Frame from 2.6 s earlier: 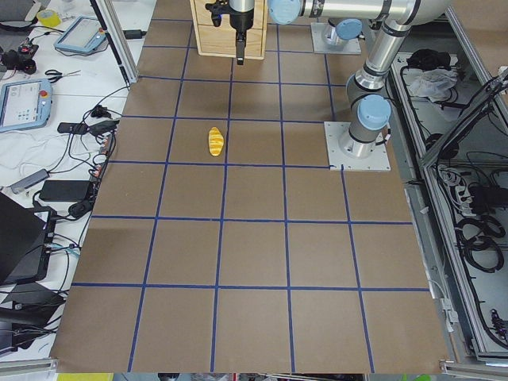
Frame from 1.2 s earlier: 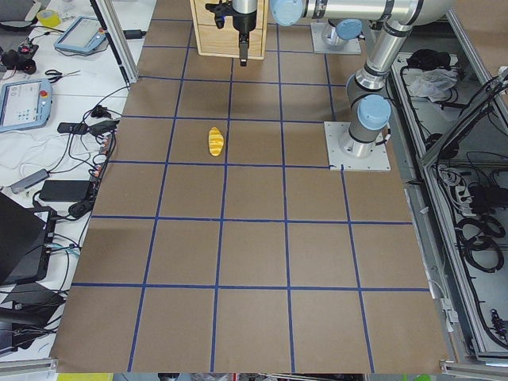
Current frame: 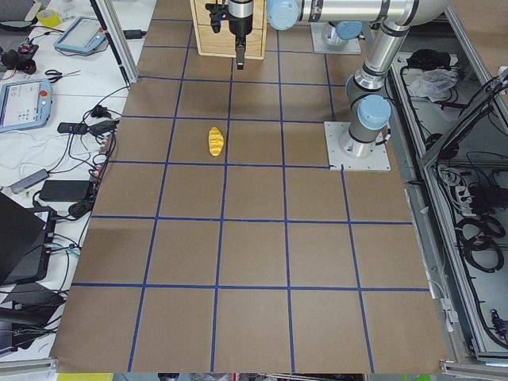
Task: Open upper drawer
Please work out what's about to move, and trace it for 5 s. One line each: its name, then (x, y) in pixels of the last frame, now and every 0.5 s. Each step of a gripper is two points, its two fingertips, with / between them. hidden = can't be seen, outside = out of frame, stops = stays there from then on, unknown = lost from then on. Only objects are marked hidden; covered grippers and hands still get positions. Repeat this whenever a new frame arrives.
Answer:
gripper: (240, 69)/(240, 65) (232, 64)/(232, 60) (225, 58)/(225, 55) (223, 50)/(223, 47) (226, 39)/(226, 36) (228, 32)/(228, 29) stops

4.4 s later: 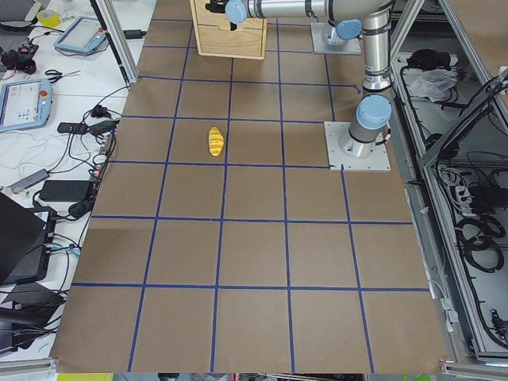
wooden drawer with black handle: (228, 11) (228, 11) (228, 11) (228, 12) (227, 13) (227, 14) (227, 17) (226, 19) (226, 21) (225, 24) (225, 26)
gripper: (233, 30)/(233, 28) (233, 32)/(233, 29) (230, 32)/(230, 29) (227, 32)/(228, 29) (226, 33)/(226, 30) (224, 35)/(225, 32) (221, 38)/(221, 35) (217, 43)/(217, 39) (213, 47)/(213, 44) (210, 52)/(210, 49) (208, 55)/(208, 52)

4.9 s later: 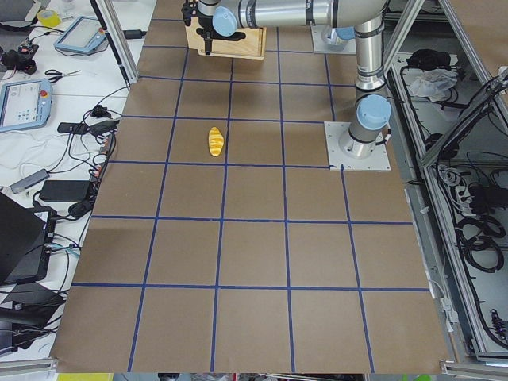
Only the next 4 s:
gripper: (208, 55)/(208, 52) (206, 57)/(206, 54) (206, 56)/(206, 53) (207, 55)/(207, 52) (209, 61)/(209, 58) (212, 67)/(212, 64) (215, 71)/(215, 67) (222, 67)/(222, 63) (230, 64)/(230, 60)

